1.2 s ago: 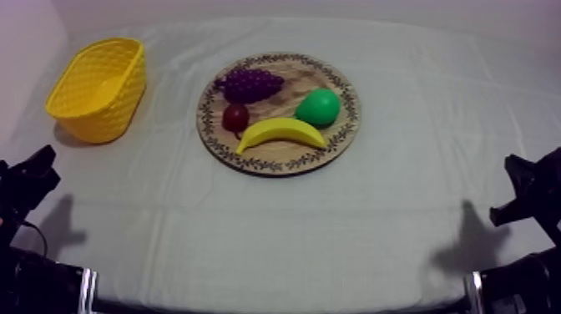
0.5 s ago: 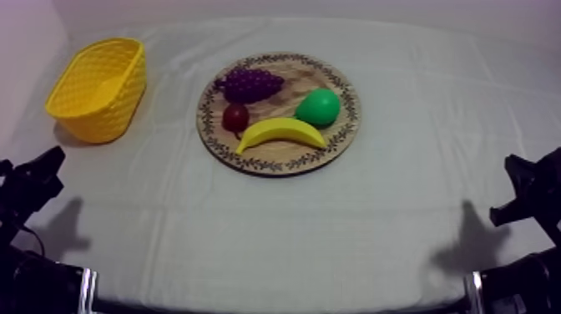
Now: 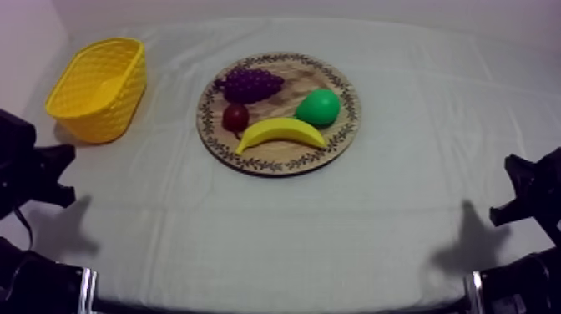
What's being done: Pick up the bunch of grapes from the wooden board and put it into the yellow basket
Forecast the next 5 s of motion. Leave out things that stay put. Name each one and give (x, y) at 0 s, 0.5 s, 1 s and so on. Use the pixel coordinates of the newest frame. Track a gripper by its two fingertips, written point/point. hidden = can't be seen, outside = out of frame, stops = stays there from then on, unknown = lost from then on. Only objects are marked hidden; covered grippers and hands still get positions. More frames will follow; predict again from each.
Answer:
robot's left gripper: (71, 159)/(71, 159) (81, 101)/(81, 101) (164, 53)/(164, 53) (216, 44)/(216, 44) (245, 24)/(246, 26) (234, 18)/(250, 48) (238, 26)/(255, 72) (246, 46)/(262, 90) (248, 64)/(264, 105) (242, 81)/(259, 114) (240, 78)/(257, 106)

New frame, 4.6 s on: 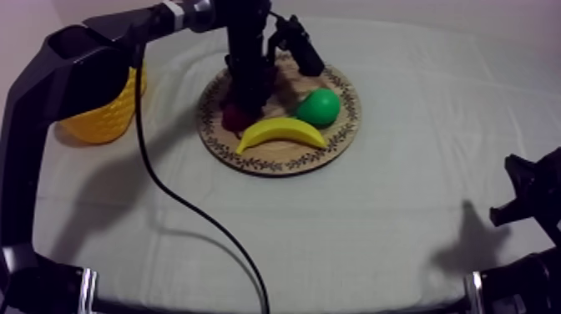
purple bunch of grapes: (251, 88) (248, 80) (241, 58) (199, 37) (133, 28) (78, 33) (80, 51) (87, 75) (97, 103) (98, 114) (98, 114)
robot's left gripper: (242, 83)/(259, 114) (239, 75)/(256, 104) (238, 55)/(254, 89) (192, 34)/(215, 66) (113, 27)/(143, 44) (56, 34)/(89, 38) (54, 54)/(86, 56) (73, 72)/(104, 74) (75, 88)/(116, 89) (62, 77)/(96, 75) (44, 74)/(66, 72)

